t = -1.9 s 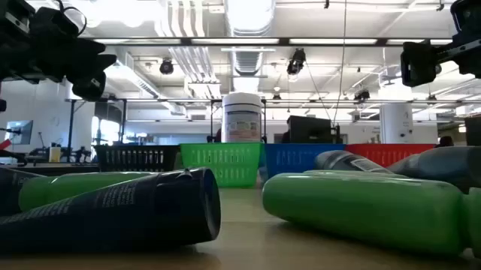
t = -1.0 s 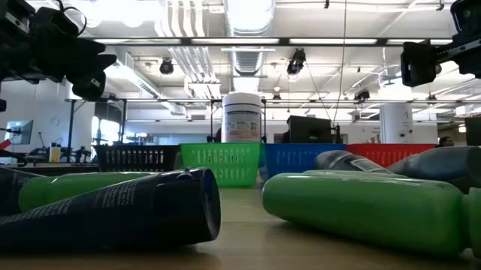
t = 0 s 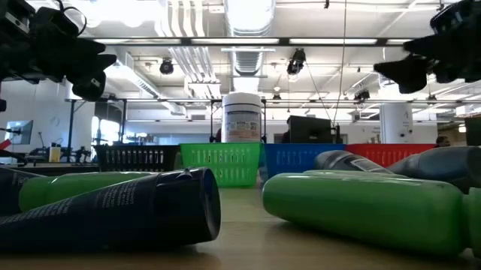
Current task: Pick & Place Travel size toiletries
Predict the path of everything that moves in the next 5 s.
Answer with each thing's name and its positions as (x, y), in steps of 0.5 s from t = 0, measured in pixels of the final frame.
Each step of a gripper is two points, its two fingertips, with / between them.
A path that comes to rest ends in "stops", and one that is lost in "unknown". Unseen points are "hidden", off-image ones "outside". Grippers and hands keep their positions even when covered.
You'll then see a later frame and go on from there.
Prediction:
robot's right gripper: (396, 52)/(372, 70) (377, 54)/(369, 78) (373, 48)/(372, 91) (370, 55)/(371, 96) (367, 67)/(372, 108) (373, 57)/(377, 103) (419, 80)/(461, 116) (451, 129)/outside (461, 178)/outside (472, 199)/outside outside

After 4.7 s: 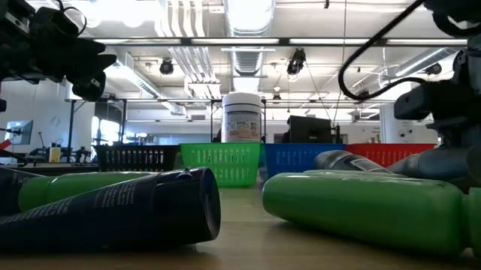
dark gray toiletry bottle: hidden hidden hidden (377, 108) (370, 138) hidden hidden hidden hidden hidden hidden
dark gray toiletry bottle: (440, 167) (440, 167) (440, 167) (440, 167) (440, 167) (440, 167) (440, 167) (440, 167) (440, 167) (440, 167) (421, 140)
robot's right gripper: outside outside (406, 77)/(434, 92) (346, 116)/(366, 123) (344, 153)/(364, 157) (336, 153)/(365, 158) (358, 120)/(393, 132) (412, 150)/(456, 163) (415, 190)/(458, 193) (406, 200)/(438, 199) (388, 179)/(407, 181)

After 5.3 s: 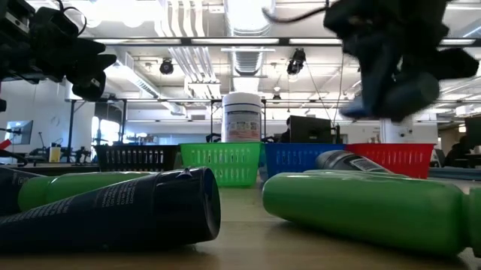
dark gray toiletry bottle: (355, 168) (355, 168) (355, 168) (355, 168) (355, 168) (355, 168) (360, 151) (368, 123) (374, 114) (376, 136) (377, 145)
robot's right gripper: (373, 108)/(397, 118) (371, 124)/(394, 130) (362, 148)/(391, 152) (335, 101)/(374, 118) (318, 134)/(368, 149) (321, 194)/(372, 196) (311, 144)/(345, 153) (341, 79)/(366, 83) (353, 135)/(375, 138) (349, 138)/(380, 142) (322, 101)/(359, 115)

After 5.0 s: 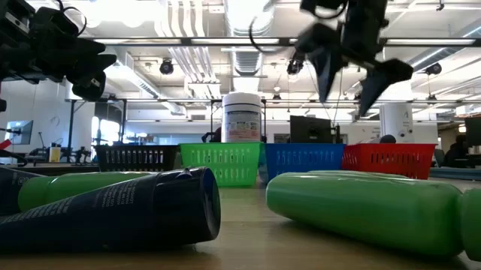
robot's left gripper: (113, 65)/(105, 56) (117, 43)/(114, 28) (117, 52)/(116, 38) (71, 77)/(74, 63) outside (12, 83)/outside outside outside outside outside outside
robot's right gripper: (322, 101)/(359, 115) (308, 89)/(355, 106) (317, 77)/(380, 96) (346, 74)/(392, 94) (379, 66)/(389, 93) (381, 65)/(390, 93) (380, 65)/(392, 93) (380, 66)/(392, 93) (381, 66)/(391, 94) (427, 51)/(419, 87) outside/(364, 19)

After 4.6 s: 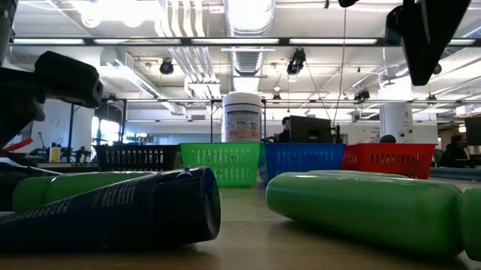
dark gray toiletry bottle: hidden hidden hidden (169, 24) (193, 24) (209, 23) (208, 26) (230, 9) (231, 12) (244, 1) hidden
robot's left gripper: outside (8, 119)/outside (125, 51)/(76, 29) (203, 29)/(184, 2) (226, 30)/(219, 6) (228, 31)/(225, 8) (227, 33)/(222, 11) (256, 8)/outside (253, 22)/outside outside outside
robot's right gripper: (438, 48)/(421, 86) outside outside outside outside outside/(438, 61) outside/(456, 134) outside/(428, 132) outside outside outside

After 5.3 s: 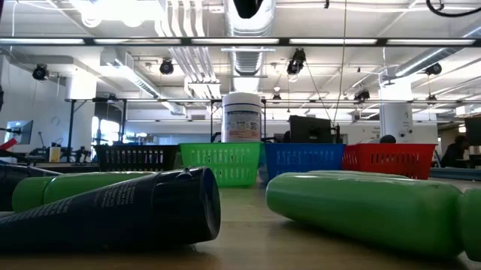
dark gray toiletry bottle: hidden hidden hidden hidden hidden hidden hidden hidden (385, 78) (365, 118) (353, 140)
robot's left gripper: outside outside outside outside outside outside outside outside (272, 23)/outside (232, 55)/(233, 27) (198, 80)/(190, 56)
robot's right gripper: outside outside outside outside outside outside outside outside (364, 60)/(375, 73) (344, 102)/(359, 114) (335, 119)/(356, 133)

